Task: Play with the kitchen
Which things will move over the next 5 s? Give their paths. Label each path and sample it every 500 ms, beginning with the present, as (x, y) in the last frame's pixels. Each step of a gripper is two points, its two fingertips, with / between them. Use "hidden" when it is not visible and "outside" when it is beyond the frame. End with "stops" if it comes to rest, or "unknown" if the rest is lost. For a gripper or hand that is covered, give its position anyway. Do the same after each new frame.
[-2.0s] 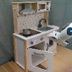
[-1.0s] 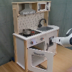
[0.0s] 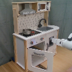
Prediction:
gripper: (54, 40)/(60, 41) (53, 39)/(58, 41) (51, 40)/(56, 41) (51, 39)/(55, 41) (50, 39)/(54, 41) (50, 39)/(53, 42) (51, 39)/(53, 42) (50, 38)/(52, 42) (49, 37)/(50, 41) (48, 36)/(48, 40) (47, 36)/(49, 40)

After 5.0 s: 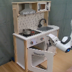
gripper: (47, 36)/(49, 40) (46, 37)/(48, 41) (45, 38)/(47, 42) (44, 38)/(46, 42) (42, 37)/(44, 41) (41, 37)/(43, 41) (41, 37)/(43, 41) (42, 39)/(42, 39) stops

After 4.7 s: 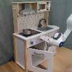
gripper: (42, 38)/(42, 38) (42, 38)/(42, 38) (42, 38)/(42, 38) (42, 38)/(42, 38) (42, 38)/(42, 38) (42, 38)/(42, 38) (42, 38)/(42, 38) (41, 39)/(43, 37) (40, 39)/(44, 36) (40, 39)/(44, 37) (40, 39)/(44, 38)

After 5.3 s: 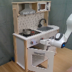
gripper: (40, 40)/(44, 40) (41, 40)/(45, 40) (42, 39)/(46, 39) (43, 38)/(47, 38) (44, 34)/(48, 35) (44, 34)/(48, 35) (43, 35)/(47, 36) (44, 37)/(47, 38) (44, 39)/(48, 41) (45, 40)/(48, 42) (44, 41)/(47, 44)

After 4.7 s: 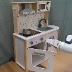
gripper: (44, 41)/(48, 43) (44, 41)/(47, 44) (43, 42)/(46, 45) (43, 42)/(45, 47) (42, 44)/(44, 48) (41, 46)/(43, 51) (40, 48)/(42, 53) (38, 50)/(40, 55) (37, 51)/(39, 57) (38, 52)/(39, 59) (38, 55)/(38, 62)

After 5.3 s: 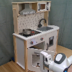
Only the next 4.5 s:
white oven door with window: (40, 61) (40, 61) (40, 61) (40, 61) (40, 61) (40, 58) (39, 57) (38, 56) (37, 55) (37, 55)
gripper: (37, 56)/(38, 63) (38, 58)/(37, 65) (39, 60)/(39, 67) (41, 61)/(41, 68) (44, 60)/(43, 67) (46, 57)/(46, 63) (47, 53)/(47, 58) (47, 49)/(47, 54) (46, 47)/(46, 52) (45, 46)/(45, 51)

